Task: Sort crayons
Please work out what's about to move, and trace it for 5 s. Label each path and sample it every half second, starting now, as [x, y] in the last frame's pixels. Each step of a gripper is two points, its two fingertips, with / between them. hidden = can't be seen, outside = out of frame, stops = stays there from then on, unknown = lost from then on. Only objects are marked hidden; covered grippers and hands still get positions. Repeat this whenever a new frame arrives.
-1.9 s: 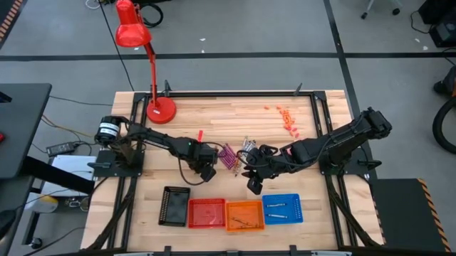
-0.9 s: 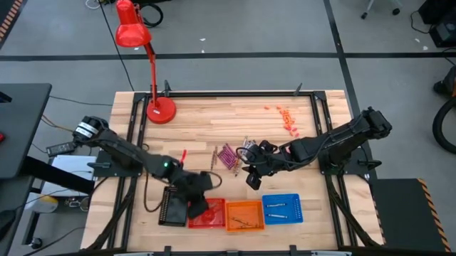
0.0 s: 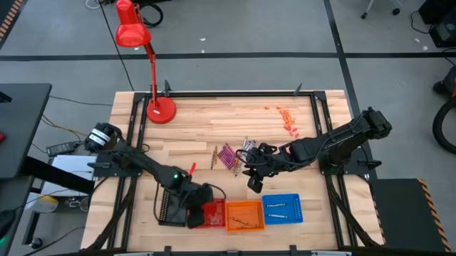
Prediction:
brown crayon: [214, 158] hidden hidden hidden hidden hidden hidden hidden [207, 213] [207, 219] [207, 221]
robot's left gripper: [202, 215]/[203, 221] [215, 182]/[217, 187] [211, 157]/[214, 162] [209, 158]/[213, 162] [210, 159]/[214, 162] [206, 161]/[208, 163] [204, 166]/[204, 166] [208, 191]/[208, 192] [203, 213]/[203, 214] [212, 212]/[212, 217] [218, 173]/[220, 177]

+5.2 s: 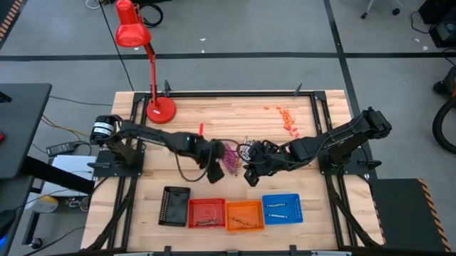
orange crayon: hidden [219, 157] hidden hidden hidden hidden hidden hidden [219, 158] [228, 170] [235, 173]
robot's left gripper: [217, 165]/[219, 170] [214, 159]/[216, 162] [213, 152]/[219, 157] [216, 153]/[222, 158] [215, 152]/[221, 157] [213, 153]/[218, 158] [210, 156]/[212, 158] [210, 158]/[211, 158] [217, 160]/[217, 161] [227, 172]/[228, 173] [233, 174]/[233, 175]
robot's right gripper: [244, 167]/[247, 163] [252, 164]/[256, 161] [249, 164]/[253, 161] [249, 164]/[253, 161] [248, 164]/[252, 160] [247, 163]/[251, 160] [247, 163]/[251, 160] [248, 164]/[252, 161] [253, 165]/[257, 161] [244, 172]/[245, 166] [241, 176]/[241, 169]

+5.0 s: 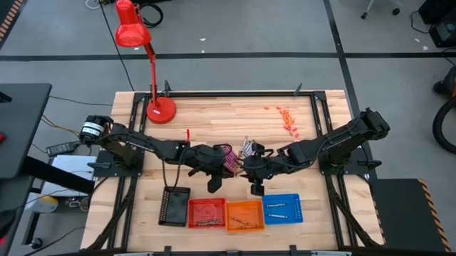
orange crayon: [236, 174] [238, 175] [239, 176] [240, 177] [241, 185] [243, 201] [245, 212] [245, 218] stops
robot's left gripper: [233, 174]/[233, 176] [235, 175]/[235, 177] [236, 176]/[236, 177] [236, 177]/[236, 178] [236, 176]/[235, 182] [236, 170]/[237, 175] [234, 167]/[236, 173] [232, 168]/[235, 173] [228, 170]/[230, 175] [217, 169]/[220, 175] [220, 158]/[220, 165]
robot's right gripper: [241, 176]/[241, 169] [243, 179]/[241, 172] [240, 178]/[239, 174] [239, 178]/[239, 177] [241, 182]/[241, 181] [248, 199]/[248, 198] [244, 209]/[244, 208] [245, 215]/[244, 211] [240, 201]/[239, 197] [247, 179]/[248, 175] [250, 181]/[252, 178]

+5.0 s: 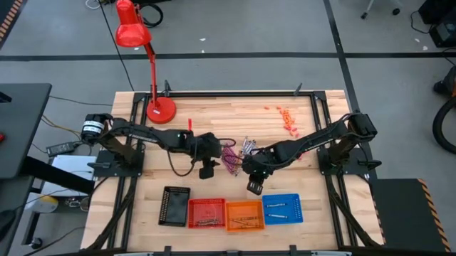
purple crayon: [227, 165] [227, 165] [227, 165] [227, 165] [223, 167] [217, 169] [211, 172] hidden hidden hidden hidden
robot's left gripper: [220, 158]/[220, 165] [223, 159]/[222, 165] [227, 162]/[226, 168] [228, 166]/[226, 172] [225, 168]/[224, 173] [223, 171]/[223, 171] [216, 169]/[216, 169] [190, 189]/[190, 190] [175, 200]/[175, 200] [173, 199]/[175, 202] [174, 206]/[177, 211]
robot's right gripper: [250, 181]/[252, 178] [251, 168]/[253, 165] [249, 169]/[251, 166] [247, 170]/[249, 166] [247, 169]/[249, 166] [249, 169]/[251, 166] [249, 168]/[251, 164] [247, 166]/[248, 162] [243, 166]/[244, 162] [242, 166]/[243, 163] [244, 169]/[245, 166]

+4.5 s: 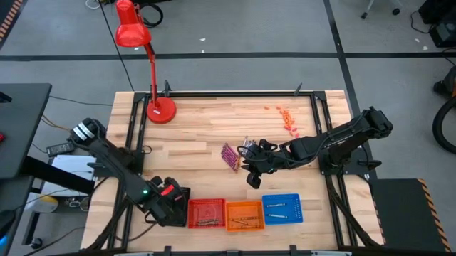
robot's left gripper: [173, 199]/[175, 202] [174, 206]/[177, 211] [192, 184]/[194, 190] [217, 158]/[218, 164] [226, 160]/[226, 166] [228, 163]/[226, 168] [230, 161]/[229, 166] [228, 164]/[227, 169] stops
robot's right gripper: [242, 166]/[243, 163] [244, 169]/[245, 166] [241, 173]/[243, 170] [240, 173]/[242, 171] [248, 177]/[251, 175] stops

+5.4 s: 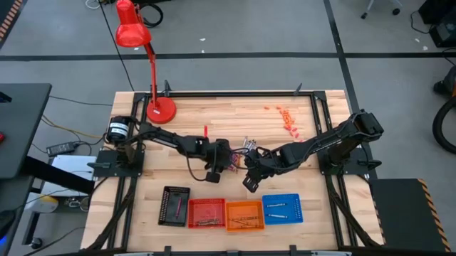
purple crayon: [228, 164] [228, 164] [228, 164] [228, 164] [224, 164] hidden hidden hidden [207, 200] [207, 200] hidden
robot's left gripper: [229, 164]/[227, 169] [228, 166]/[227, 171] [227, 167]/[226, 172] [225, 170]/[224, 171] [220, 170]/[220, 170] [213, 171]/[213, 171] [209, 178]/[209, 179] [208, 188]/[208, 191] [206, 200]/[205, 205] [208, 195]/[207, 201] [207, 195]/[206, 201]
robot's right gripper: [247, 175]/[249, 172] [246, 175]/[249, 172] [246, 175]/[248, 172] [245, 175]/[248, 172] [245, 175]/[247, 172] [247, 178]/[248, 174] [249, 186]/[250, 182] [247, 182]/[248, 178] stops

